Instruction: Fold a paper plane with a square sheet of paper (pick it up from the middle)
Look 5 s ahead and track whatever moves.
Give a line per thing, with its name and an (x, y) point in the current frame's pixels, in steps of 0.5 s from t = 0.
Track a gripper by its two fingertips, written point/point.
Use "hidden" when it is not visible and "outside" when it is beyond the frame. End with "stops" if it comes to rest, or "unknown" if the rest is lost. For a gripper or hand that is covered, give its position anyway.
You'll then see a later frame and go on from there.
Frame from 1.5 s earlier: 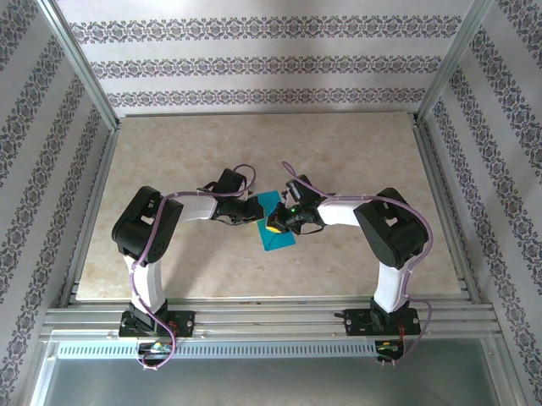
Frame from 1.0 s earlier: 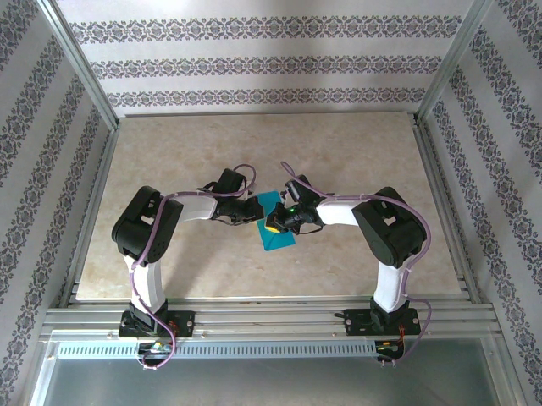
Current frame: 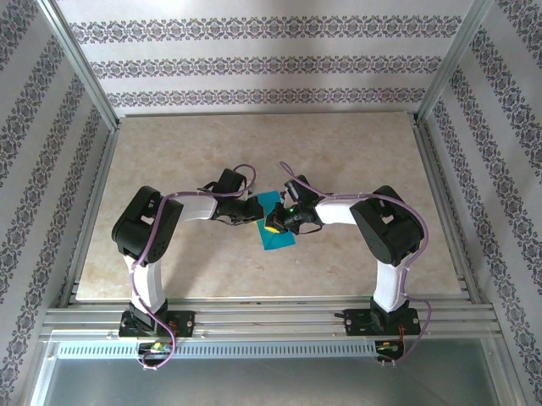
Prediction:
robot's left gripper: (262, 217)/(263, 217) (256, 216)/(257, 216) (238, 204)/(240, 204) (249, 214)/(250, 214) (264, 221)/(264, 221) (263, 222)/(263, 222) (261, 225)/(261, 225) (261, 225)/(261, 225) (261, 225)/(261, 225) (263, 221)/(264, 221) (266, 232)/(267, 232)
robot's right gripper: (266, 227)/(266, 228) (265, 226)/(268, 228) (259, 222)/(268, 228) (267, 227)/(267, 228) (267, 228)/(267, 228) (267, 228)/(267, 228) (267, 228)/(267, 228) (274, 219)/(274, 219) (275, 226)/(275, 226) (275, 226)/(275, 226) (278, 221)/(278, 221)

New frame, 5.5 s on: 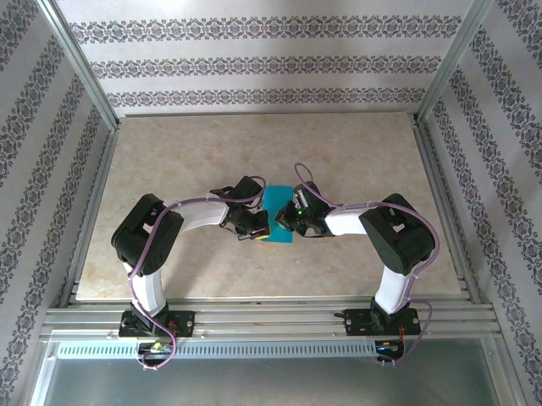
robot's left gripper: (267, 236)/(267, 236) (265, 238)/(265, 238) (253, 246)/(253, 246) (268, 231)/(268, 231) (266, 235)/(266, 235) (252, 244)/(252, 244) (264, 235)/(265, 235) stops

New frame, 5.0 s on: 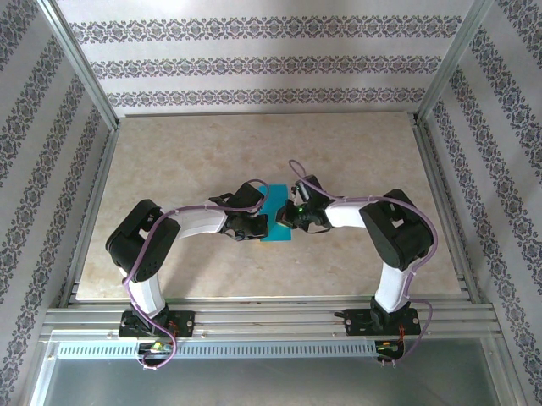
teal sheet of paper: (274, 213) (274, 214) (274, 214) (274, 214) (273, 213) (272, 207) (268, 179) (265, 174) (263, 174) (262, 178) (225, 175)
robot's left gripper: (263, 236)/(264, 236) (264, 236)/(264, 236) (263, 223)/(269, 223) (256, 220)/(262, 219) (251, 223)/(257, 222) (241, 220)/(248, 218) (245, 203)/(258, 189) (255, 190)/(259, 182) (255, 188)/(257, 184) (254, 193)/(255, 192) (223, 189)/(224, 189)
robot's right gripper: (277, 220)/(277, 220) (299, 200)/(300, 200) (291, 208)/(301, 215) (273, 216)/(281, 221) (269, 215)/(274, 217) (270, 213)/(270, 213) (268, 179)/(269, 180) (265, 173)/(265, 174) (265, 177)/(265, 177) (272, 176)/(274, 180) (303, 174)/(314, 184)

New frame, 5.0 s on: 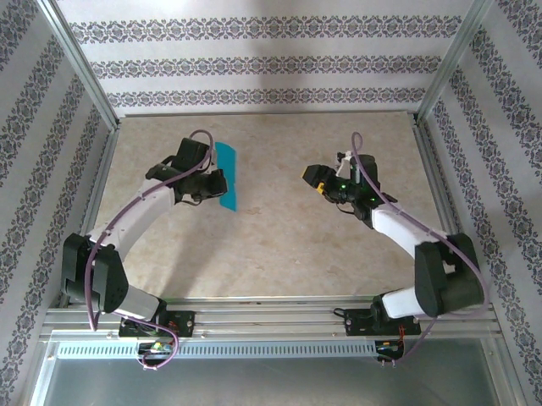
teal sheet of paper: (225, 175) (226, 190) (227, 205) (228, 204) (228, 204) (232, 205) (252, 211) (259, 212) stops
robot's left gripper: (224, 189)/(225, 189) (211, 202)/(212, 202) (230, 217)/(236, 221) (222, 199)/(241, 199) (178, 216)/(201, 200) (185, 210)/(205, 193) (192, 214)/(211, 197) (218, 223)/(237, 208) (235, 226)/(248, 216) (240, 221)/(250, 212) (243, 226)/(252, 219)
robot's right gripper: (303, 174)/(313, 184) (327, 174)/(345, 184) (332, 179)/(349, 189) (307, 191)/(323, 198) (243, 208)/(250, 209) (229, 212)/(234, 213) (254, 220)/(259, 219) (262, 207)/(272, 209) (265, 215)/(272, 218) stops

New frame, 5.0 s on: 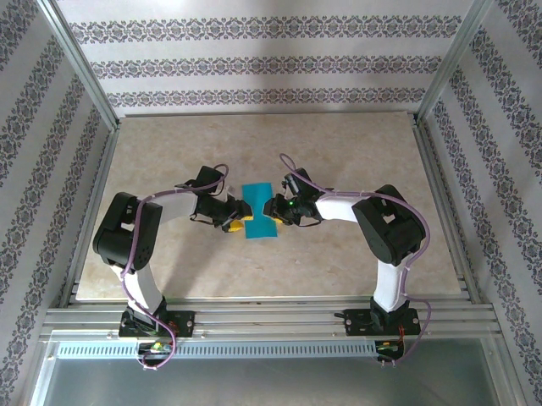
teal sheet of paper: (259, 211) (259, 211) (259, 209) (259, 209) (257, 208) (257, 207) (256, 207) (252, 212) (249, 216) (247, 220) (247, 223)
robot's left gripper: (243, 226)/(252, 219) (245, 228)/(254, 221) (251, 225)/(257, 220) (252, 223)/(253, 222) (251, 220)/(251, 220) (251, 219)/(251, 219) (251, 218)/(251, 218) (243, 222)/(249, 215) (238, 200)/(244, 195) (250, 206)/(253, 204) (249, 211)/(251, 211)
robot's right gripper: (265, 214)/(272, 218) (265, 214)/(272, 218) (265, 214)/(272, 218) (265, 214)/(272, 217) (264, 203)/(276, 197) (253, 239)/(261, 223) (252, 230)/(256, 221) (252, 226)/(252, 226) (249, 232)/(249, 232) (246, 239)/(246, 239) (250, 232)/(251, 231)

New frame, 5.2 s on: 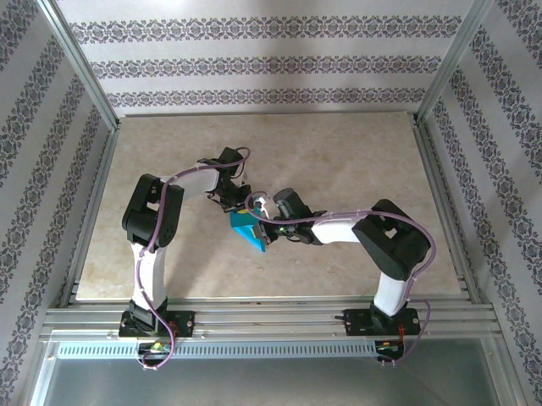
robot's left gripper: (249, 211)/(251, 211) (249, 211)/(251, 211) (250, 211)/(251, 211) (250, 212)/(252, 211) (250, 212)/(251, 211) (251, 212)/(251, 211) (251, 212)/(251, 211) (251, 211)/(251, 211) (240, 208)/(245, 205) (246, 220)/(248, 218) (248, 227)/(249, 226)

